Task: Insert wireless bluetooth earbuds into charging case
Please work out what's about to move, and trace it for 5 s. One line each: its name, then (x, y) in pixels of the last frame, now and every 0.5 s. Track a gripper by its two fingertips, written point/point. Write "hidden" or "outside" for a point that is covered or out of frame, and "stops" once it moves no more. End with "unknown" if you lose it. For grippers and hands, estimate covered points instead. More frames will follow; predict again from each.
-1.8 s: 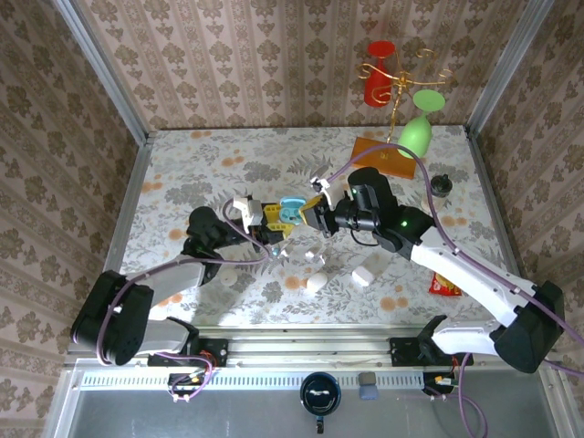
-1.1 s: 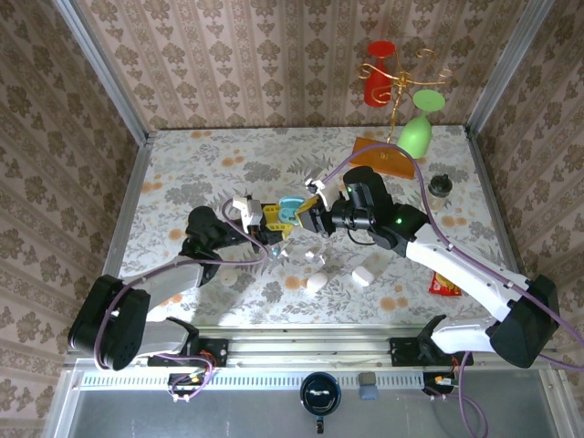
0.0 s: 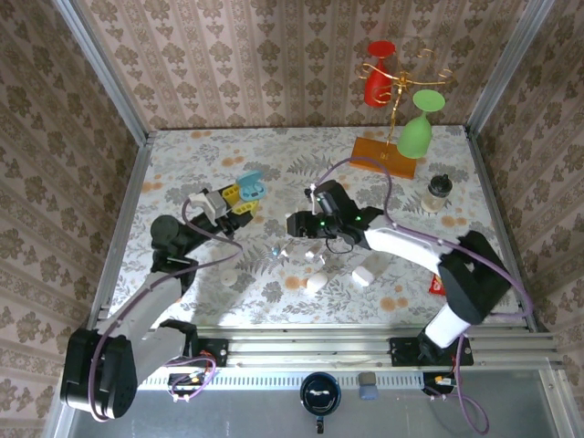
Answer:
blue charging case: (251, 186) (248, 189) (247, 191) (247, 192) (247, 193) (248, 193) (249, 193) (250, 193) (240, 189) (228, 185) (226, 184)
blue earbud: (276, 252) (276, 252) (276, 252) (276, 252) (298, 245) (335, 237) hidden hidden hidden hidden hidden
robot's left gripper: (249, 189)/(256, 198) (244, 192)/(251, 201) (244, 194)/(252, 202) (245, 195)/(252, 204) (245, 195)/(252, 204) (246, 196)/(253, 205) (248, 196)/(255, 205) (249, 195)/(256, 204) (236, 194)/(245, 201) (225, 188)/(234, 194) (225, 189)/(234, 195)
robot's right gripper: (288, 226)/(302, 225) (267, 234)/(281, 234) (265, 244)/(274, 242) (272, 249)/(275, 248) (290, 237)/(291, 237) (347, 231)/(349, 232) (342, 234)/(352, 237) (327, 238)/(339, 241) (325, 231)/(339, 231) (332, 239)/(340, 232) (332, 239)/(339, 233)

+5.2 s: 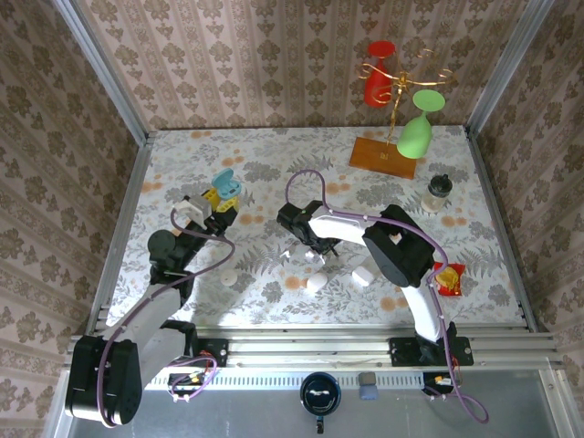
blue charging case: (226, 184) (233, 187) (262, 191) (284, 193) (289, 194) (290, 194) (291, 194) (291, 196) (290, 199) (289, 199) (287, 194)
blue earbud: hidden hidden hidden (297, 195) hidden hidden hidden hidden (287, 205) (287, 205) hidden
robot's left gripper: (225, 189)/(234, 195) (231, 191)/(240, 197) (260, 195)/(268, 203) (283, 194)/(289, 203) (289, 196)/(296, 205) (290, 196)/(296, 205) (289, 196)/(295, 205) (288, 195)/(294, 204) (288, 200)/(294, 210) (286, 199)/(292, 208) (281, 192)/(288, 200)
robot's right gripper: (334, 239)/(339, 235) (335, 237)/(339, 234) (331, 208)/(337, 208) (305, 193)/(309, 193) (287, 191)/(290, 191) (286, 193)/(290, 193) (285, 195)/(291, 194) (288, 192)/(298, 190) (285, 180)/(295, 177) (286, 190)/(297, 187) (299, 180)/(309, 186)

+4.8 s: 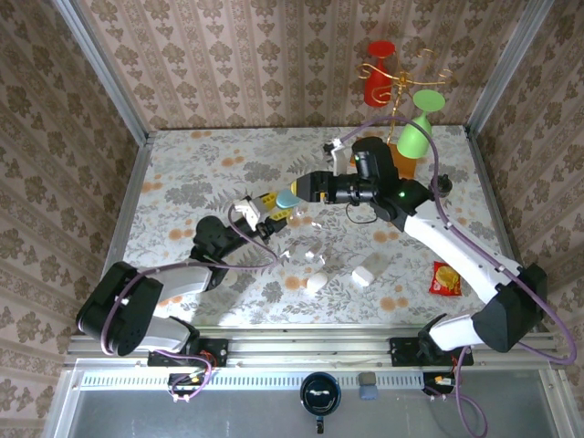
blue charging case: (288, 198) (285, 188) (297, 188) (320, 198) (353, 224) (356, 235) (356, 235) (356, 235) (356, 235) hidden hidden
white oval charging case: (317, 282) (317, 282) (317, 282) (317, 282) (317, 282) (317, 282) (317, 282) hidden (315, 278) (311, 267) (306, 256)
robot's left gripper: (284, 197)/(291, 206) (282, 188)/(289, 196) (282, 186)/(289, 194) (274, 184)/(296, 207) (264, 196)/(288, 217) (246, 207)/(274, 221) (300, 239)/(320, 263) (317, 258)/(335, 282) (313, 264)/(328, 286) (317, 276)/(322, 286) (312, 265)/(317, 275)
robot's right gripper: (293, 186)/(306, 186) (290, 183)/(296, 192) (288, 184)/(290, 188) (333, 189)/(336, 193) (355, 224)/(359, 228) (358, 225)/(372, 235) (365, 218)/(380, 227) (365, 218)/(380, 227) (365, 220)/(380, 229) (364, 219)/(379, 227) (353, 220)/(366, 226)

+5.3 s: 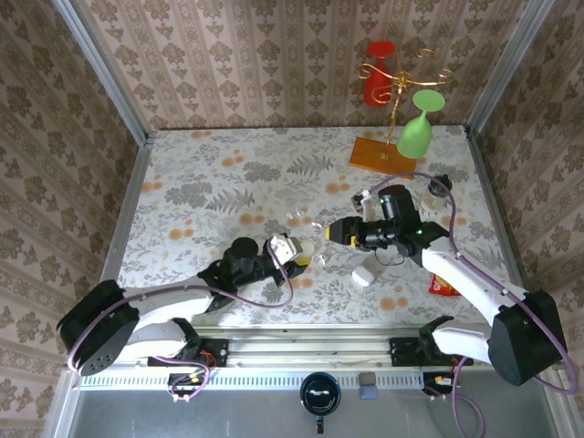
white oval charging case: (304, 250) (305, 247) (306, 242) (306, 211) (307, 205) (308, 199) (308, 199) (308, 200) (309, 200) (309, 201) (308, 207)
robot's left gripper: (304, 246)/(310, 256) (306, 242)/(311, 253) (303, 233)/(316, 257) (295, 223)/(312, 248) (294, 198)/(308, 218) (306, 194)/(314, 212) (308, 195)/(316, 213) (311, 195)/(319, 213) (312, 196)/(319, 213) stops
robot's right gripper: (326, 234)/(337, 237) (308, 242)/(314, 244) (310, 238)/(313, 239) (315, 205)/(315, 208) (319, 195)/(318, 198) (320, 194)/(319, 197) (320, 194)/(319, 198) (319, 195)/(318, 199) (320, 195)/(320, 199) stops

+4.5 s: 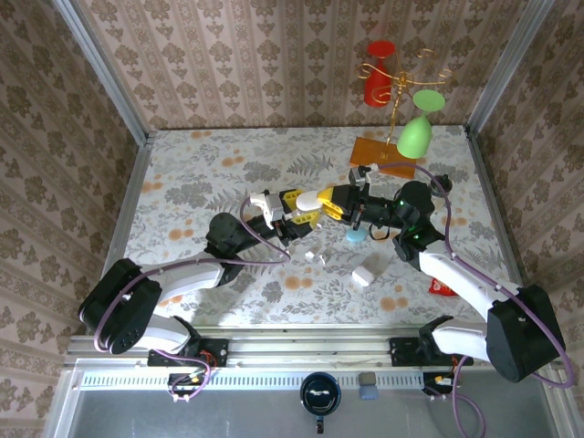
white oval charging case: (309, 201) (308, 207) (307, 213) (307, 218) (306, 218) (306, 219) (306, 217) (287, 208) (275, 204) (264, 196) (251, 192)
robot's left gripper: (312, 196)/(319, 212) (314, 199)/(319, 211) (312, 212)/(316, 224) (309, 215)/(313, 227) (309, 215)/(313, 226) (311, 219)/(314, 231) (311, 219)/(314, 231) (291, 210)/(295, 222) (278, 204)/(283, 214) (273, 203)/(279, 213) (253, 192)/(261, 200)
robot's right gripper: (320, 196)/(319, 200) (323, 194)/(321, 203) (335, 201)/(349, 195) (315, 225)/(329, 204) (315, 219)/(331, 197) (315, 205)/(334, 185) (322, 201)/(341, 182) (329, 204)/(348, 197) (313, 236)/(326, 238) (301, 245)/(313, 247) (298, 253)/(311, 256)

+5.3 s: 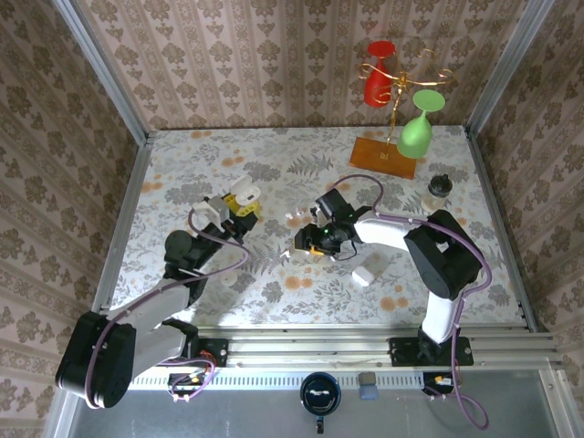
white oval charging case: (245, 191) (246, 195) (230, 187) (221, 180) (216, 176) (219, 178) (226, 180) (241, 186) (271, 201) (287, 208) (289, 208)
white rounded earbud: (308, 253) (307, 248) (307, 248) hidden hidden hidden hidden hidden hidden (293, 206) hidden
robot's left gripper: (248, 193)/(256, 200) (248, 197)/(257, 204) (230, 190)/(240, 195) (215, 179)/(225, 183) (217, 181)/(227, 185) (218, 181)/(228, 185) (223, 183)/(233, 187) (245, 189)/(253, 195) (274, 202)/(281, 211) (289, 210)/(295, 220) (291, 208)/(297, 218)
robot's right gripper: (297, 246)/(311, 249) (295, 240)/(310, 241) (298, 237)/(318, 231) (301, 244)/(312, 238) (302, 247)/(310, 241) (303, 247)/(307, 244) (310, 246)/(314, 243) (332, 234)/(336, 234) (319, 216)/(323, 217) (300, 204)/(303, 205) (286, 208)/(289, 209)

